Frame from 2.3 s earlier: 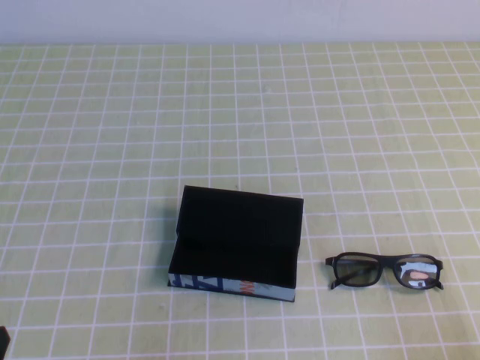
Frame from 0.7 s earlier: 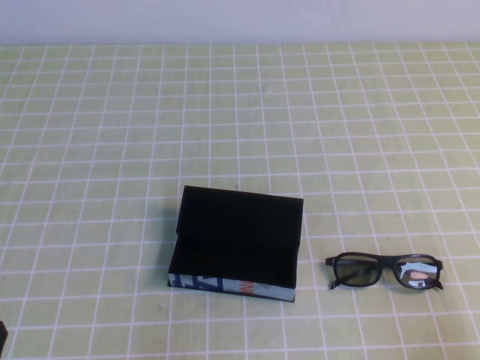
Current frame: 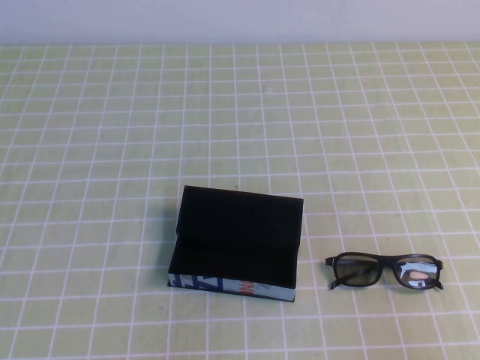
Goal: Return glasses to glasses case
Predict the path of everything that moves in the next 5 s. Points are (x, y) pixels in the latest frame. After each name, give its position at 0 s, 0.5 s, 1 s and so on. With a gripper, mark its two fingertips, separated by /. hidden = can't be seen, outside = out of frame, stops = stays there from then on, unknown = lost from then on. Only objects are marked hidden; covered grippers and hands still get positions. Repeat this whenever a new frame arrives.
black-framed glasses: (385, 271) (385, 271) (385, 271) (385, 271) (385, 271) (385, 271) (385, 271) (385, 272) (368, 239) (327, 209) (232, 224)
robot's right gripper: outside outside outside (453, 156)/(453, 156) (373, 220)/(379, 205) (375, 236)/(383, 212) (382, 264)/(388, 241) (377, 276)/(383, 254) (381, 268)/(382, 263) (314, 200)/(316, 195) (220, 234)/(221, 229)

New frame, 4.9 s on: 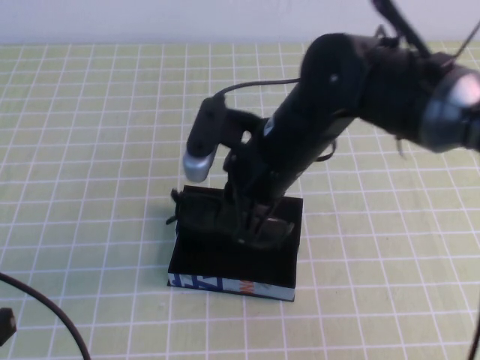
black-framed glasses: (231, 221) (235, 235) (239, 249) (243, 263) (243, 263) (243, 263) (243, 263) (243, 263) (243, 263) hidden hidden
black glasses case with printed side: (236, 243) (239, 243) (241, 243) (244, 243) (244, 243) (244, 243) (244, 247) (244, 253) (244, 259) (243, 262) (243, 263)
robot's left gripper: outside outside (2, 282)/(2, 282) (94, 312)/(94, 312) (122, 267)/(122, 267) (194, 285)/(194, 285) (201, 276)/(201, 276) (202, 275)/(202, 275) (202, 275)/(202, 275) (197, 307)/(197, 307) (97, 252)/(97, 252)
robot's right gripper: (223, 224)/(224, 218) (234, 257)/(235, 252) (231, 258)/(237, 240) (223, 164)/(223, 163) (300, 98)/(300, 98) (282, 162)/(282, 162) (282, 184)/(282, 184) (265, 193)/(265, 193) (246, 193)/(246, 193) (239, 251)/(239, 251) (246, 256)/(246, 256)

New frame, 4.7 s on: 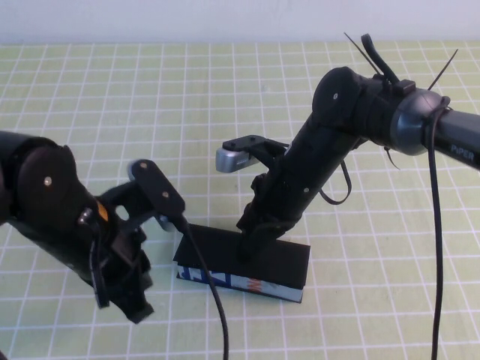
robot's left gripper: (148, 288)/(148, 288) (79, 231)/(79, 231) outside (0, 290)/(0, 290) (38, 293)/(38, 294) (38, 293)/(39, 293) (38, 293)/(38, 293) (37, 277)/(37, 277) outside (3, 337)/(3, 337) (3, 337)/(3, 337)
robot's right gripper: (244, 253)/(244, 253) (246, 255)/(246, 255) (233, 150)/(233, 150) (367, 74)/(367, 74) outside outside outside stops

